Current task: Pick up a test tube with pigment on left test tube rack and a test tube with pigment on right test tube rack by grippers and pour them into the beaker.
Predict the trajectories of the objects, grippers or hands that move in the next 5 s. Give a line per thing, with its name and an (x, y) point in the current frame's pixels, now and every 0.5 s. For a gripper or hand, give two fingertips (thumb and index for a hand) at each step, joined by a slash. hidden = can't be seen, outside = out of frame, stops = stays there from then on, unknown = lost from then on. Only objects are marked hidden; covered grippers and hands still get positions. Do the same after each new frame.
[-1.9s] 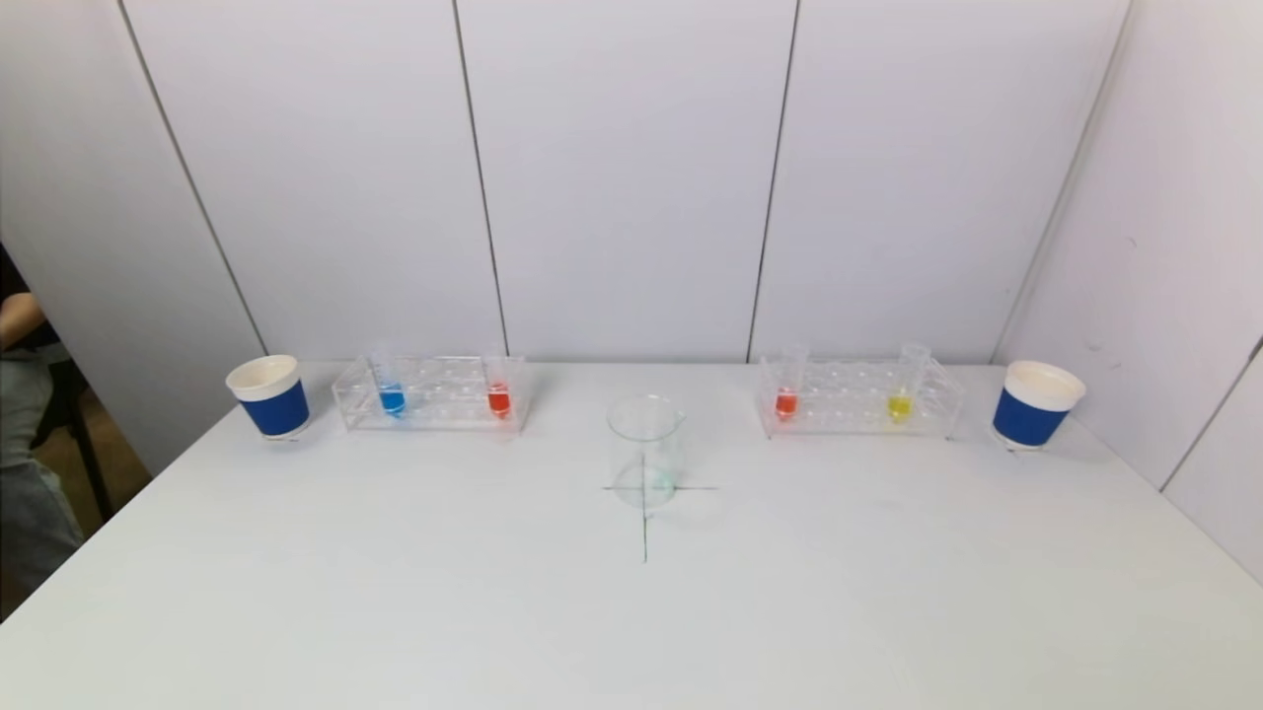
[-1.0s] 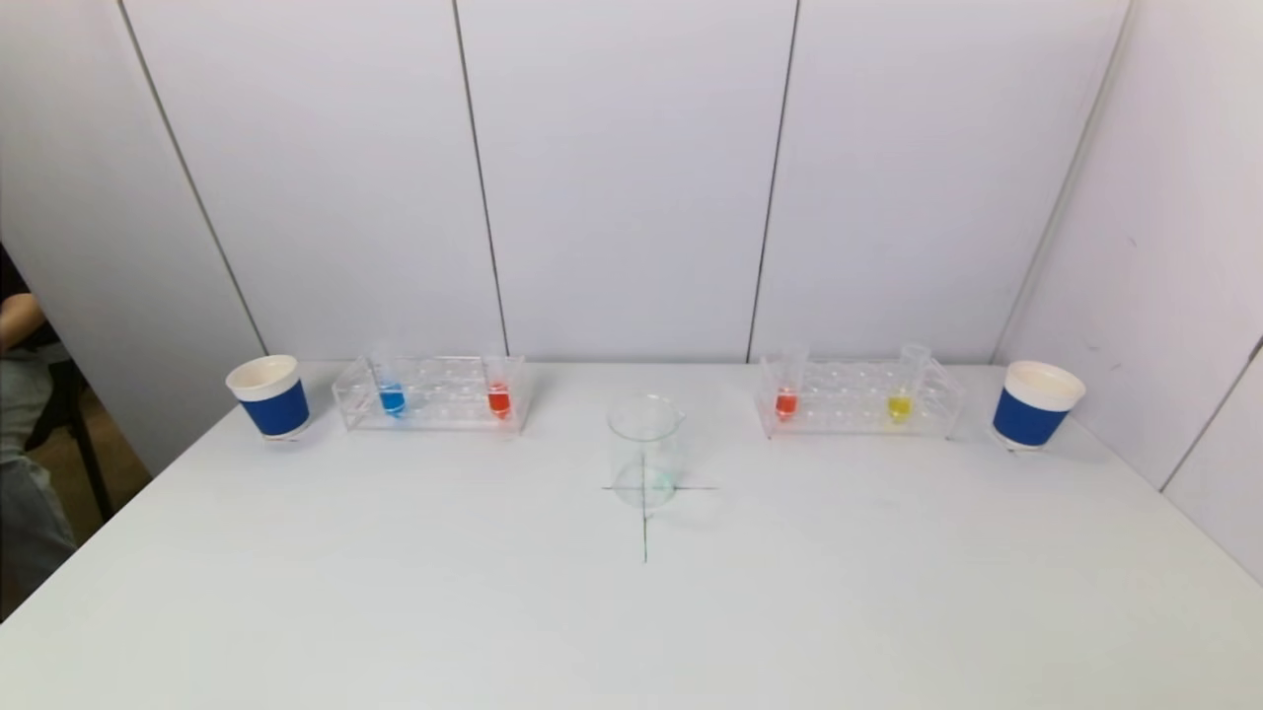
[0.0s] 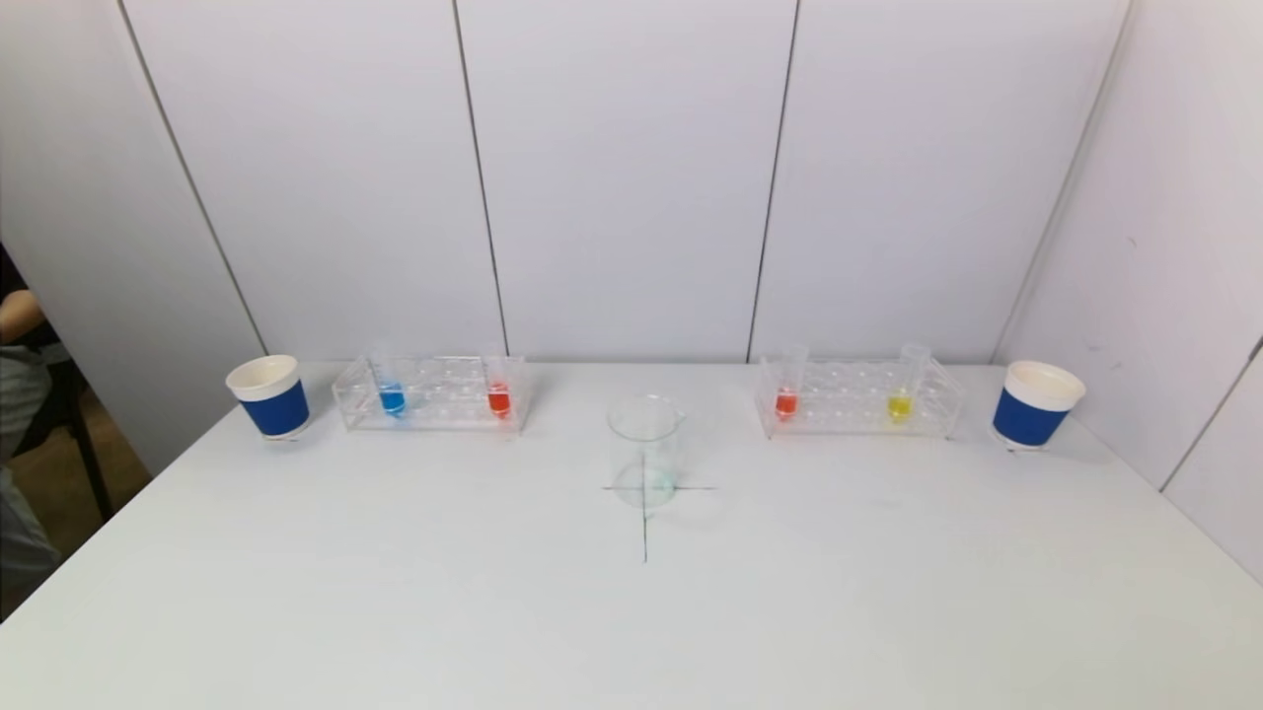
robot's right gripper: outside outside outside outside outside outside outside (1189, 368)/outside (1108, 365)/(1228, 352) (1040, 381)/(1149, 370) (994, 371)/(1094, 362)

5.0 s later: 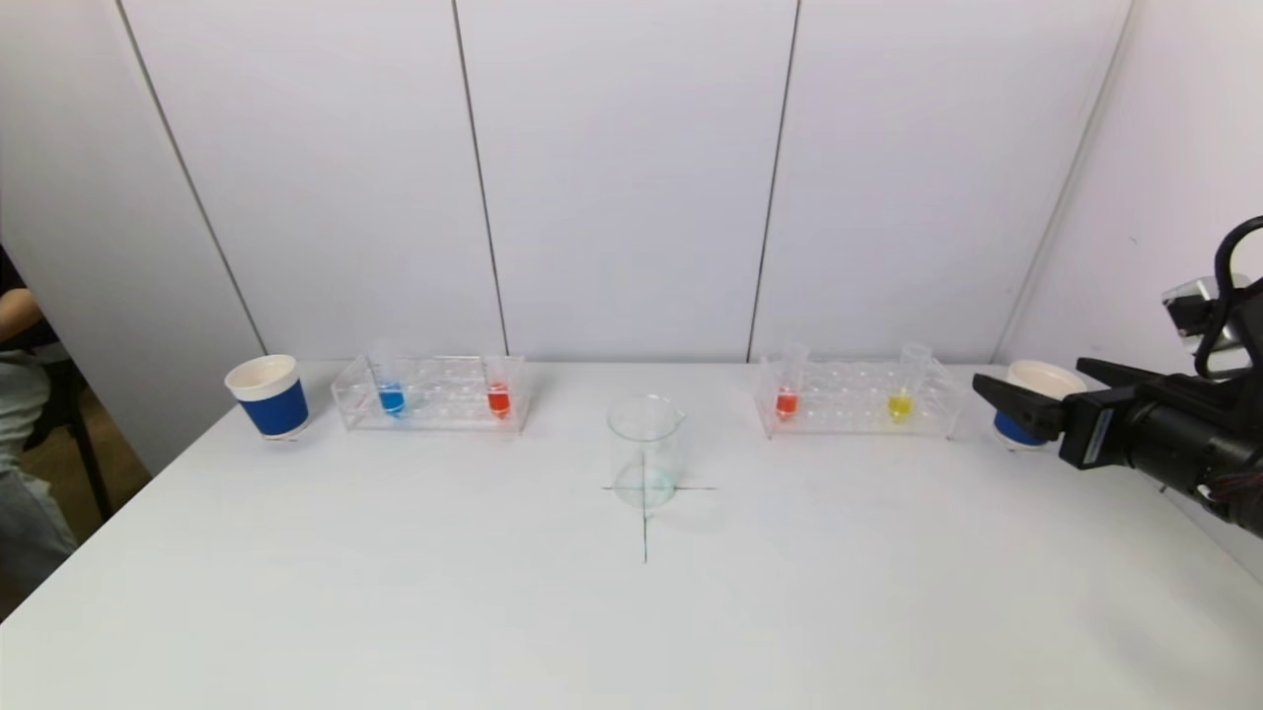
robot's right gripper: (994, 371)/(1094, 362) (955, 369)/(1050, 363) (939, 372)/(1028, 368) (928, 388)/(1012, 385) (919, 380)/(1002, 379) (908, 373)/(989, 372) (901, 370)/(980, 369) (897, 363)/(974, 362) (893, 357)/(969, 357) stops

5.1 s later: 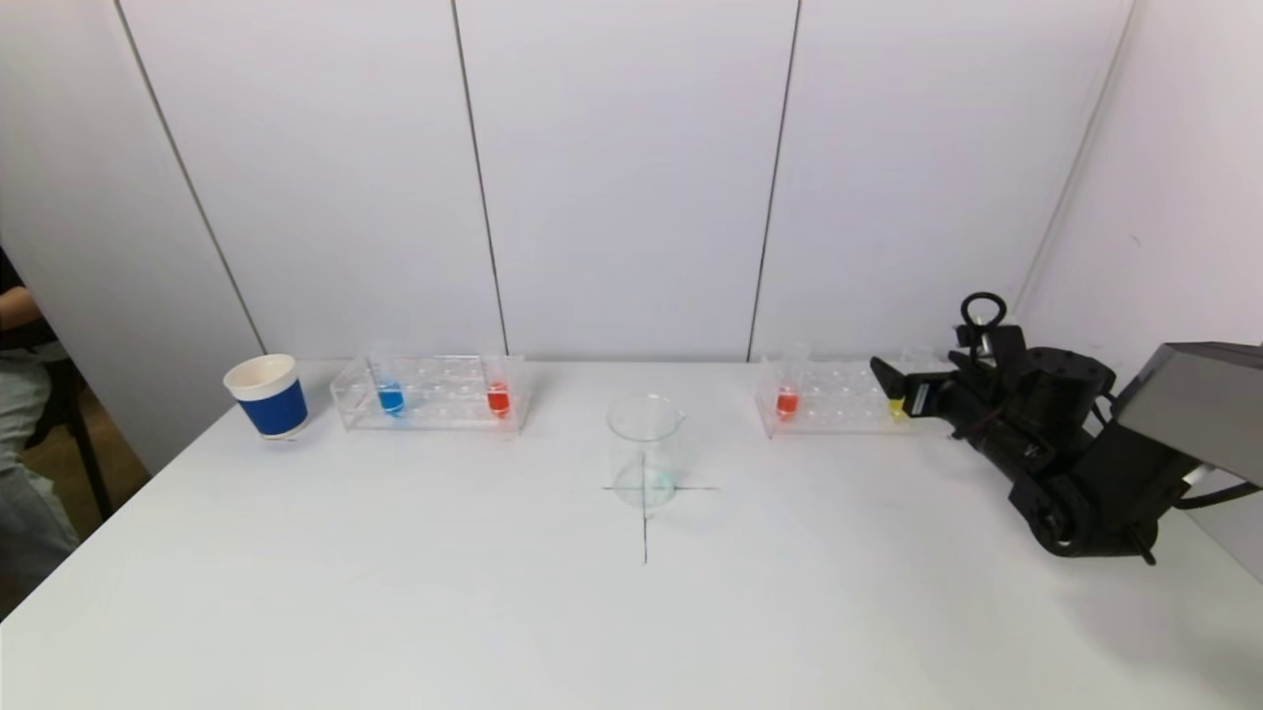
human hand: outside outside outside outside outside outside (19, 325)/(44, 342) (16, 359)/(51, 378) stops

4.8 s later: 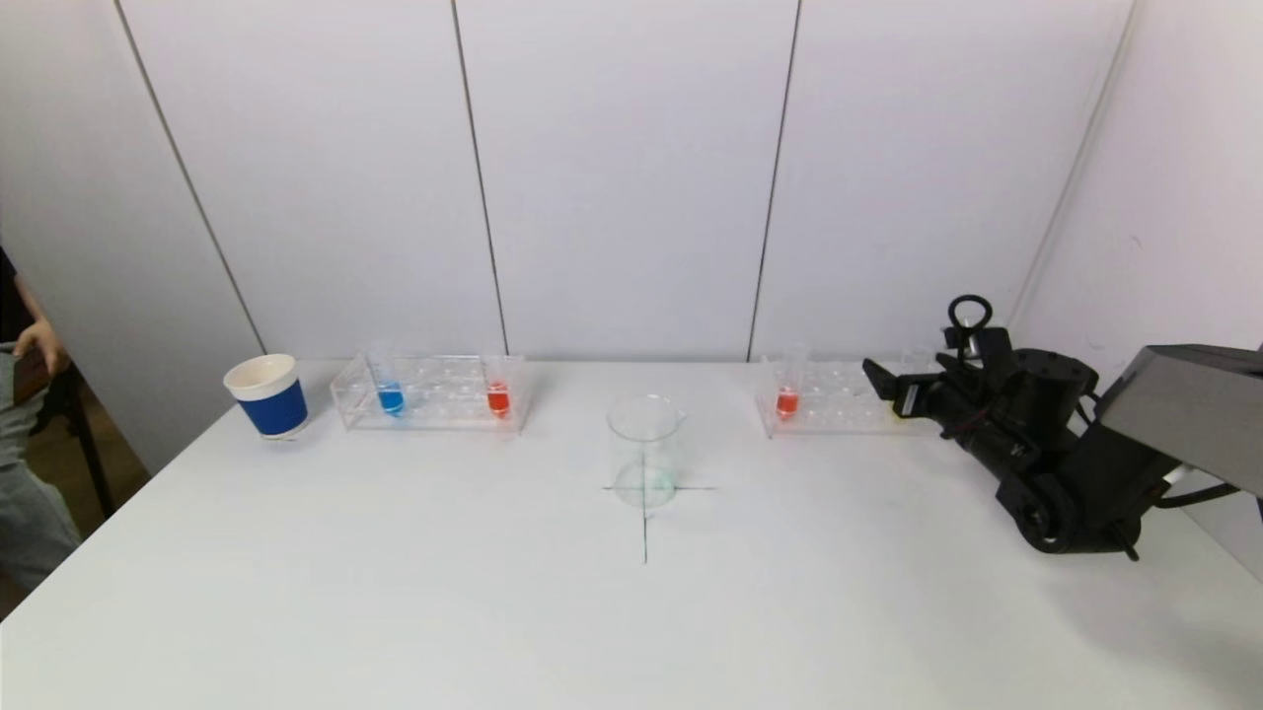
test tube with yellow liquid: (908, 385) (910, 385) (910, 385) (913, 377) (921, 364) (933, 341) (947, 305) (956, 255) (946, 213) (905, 214) (864, 215)
robot's right gripper: (877, 355)/(946, 354) (902, 355)/(923, 354) (903, 354)/(922, 354) (904, 352)/(923, 352) (916, 330)/(936, 330) (926, 308)/(946, 307) (939, 273)/(960, 272) (947, 213)/(969, 212) (938, 154)/(960, 150) (916, 137)/(936, 129) (859, 165)/(877, 151)

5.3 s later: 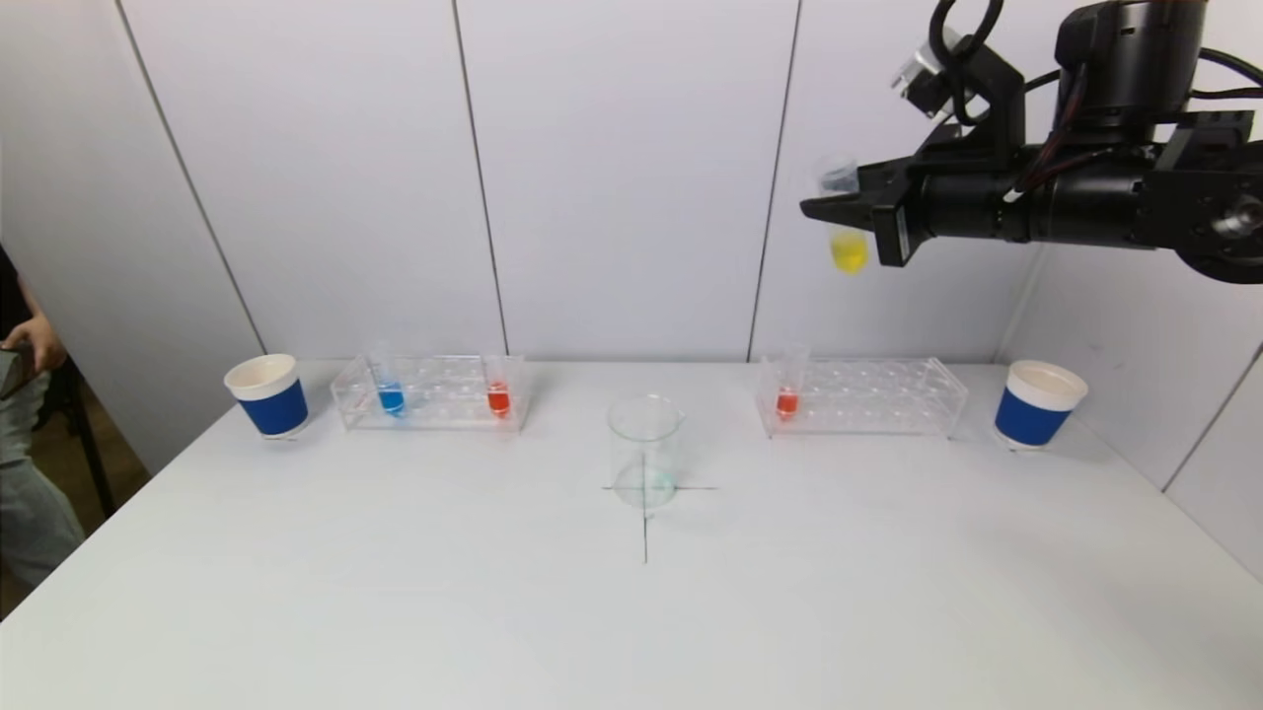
test tube with yellow liquid: (843, 215) (772, 239) (730, 268) (711, 303) (706, 318) (704, 327) (699, 333) (700, 337) (705, 341) stops
robot's right gripper: (810, 191)/(826, 175) (737, 220)/(751, 200) (697, 254)/(709, 233) (684, 294)/(692, 273) (679, 310)/(687, 288) (674, 319)/(681, 297) (668, 329)/(675, 307) (668, 336)/(674, 313) (675, 337)/(680, 315) (677, 343)/(681, 320) (677, 348)/(680, 324)

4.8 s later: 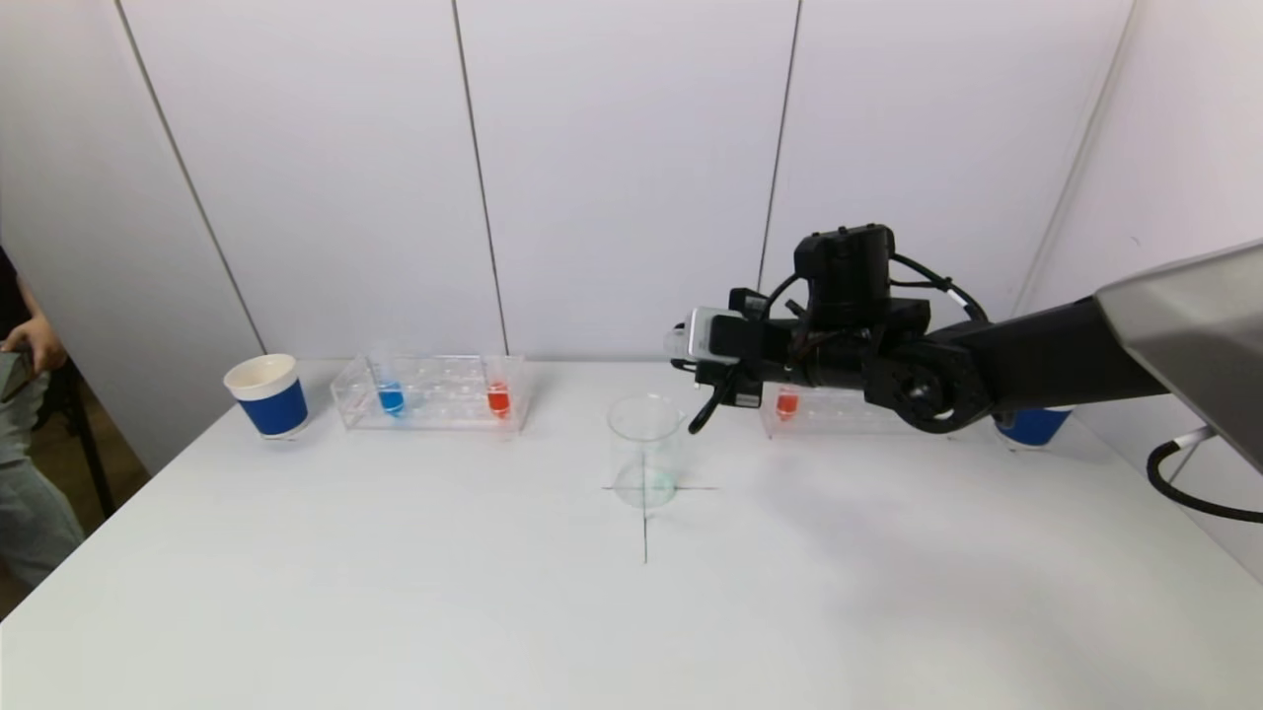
test tube with yellow liquid: (707, 347) (703, 349) (703, 349) (697, 351) (695, 353) (695, 357) (690, 359) (683, 357) (681, 357) (679, 355) (674, 350)
robot's right gripper: (677, 347)/(680, 324) (673, 350)/(676, 326) (673, 350)/(674, 327) (665, 354)/(666, 330) (666, 355)/(666, 332) (669, 359)/(667, 336) (666, 363)/(664, 340) (659, 361)/(655, 339) (658, 361)/(654, 338) (655, 361)/(651, 339) (646, 355)/(643, 332)

